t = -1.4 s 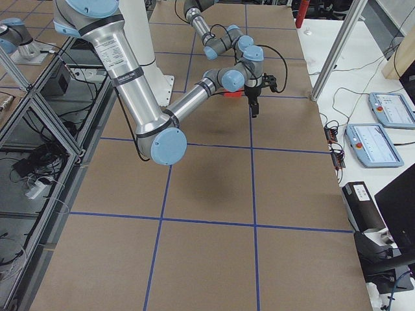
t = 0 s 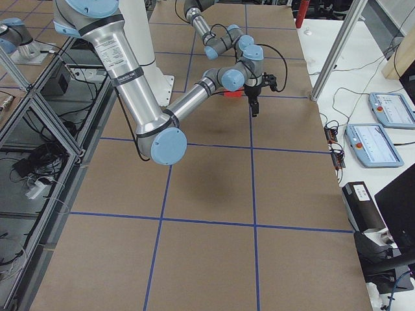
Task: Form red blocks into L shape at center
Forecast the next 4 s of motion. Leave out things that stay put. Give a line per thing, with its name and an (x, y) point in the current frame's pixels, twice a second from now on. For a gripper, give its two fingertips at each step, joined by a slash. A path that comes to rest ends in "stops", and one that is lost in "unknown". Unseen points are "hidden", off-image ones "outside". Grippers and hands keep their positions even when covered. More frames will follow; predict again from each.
robot's left gripper: (231, 83)/(242, 85) (231, 75)/(244, 77) (241, 59)/(254, 62) (251, 43)/(262, 49) (257, 16)/(262, 24) outside outside outside outside
robot's right gripper: (251, 104)/(254, 116) (252, 103)/(255, 115) (255, 101)/(259, 114) (258, 108)/(261, 121) (266, 124)/(270, 139) (271, 145)/(274, 163) (260, 166)/(263, 187) (248, 177)/(248, 198) (244, 180)/(243, 202)

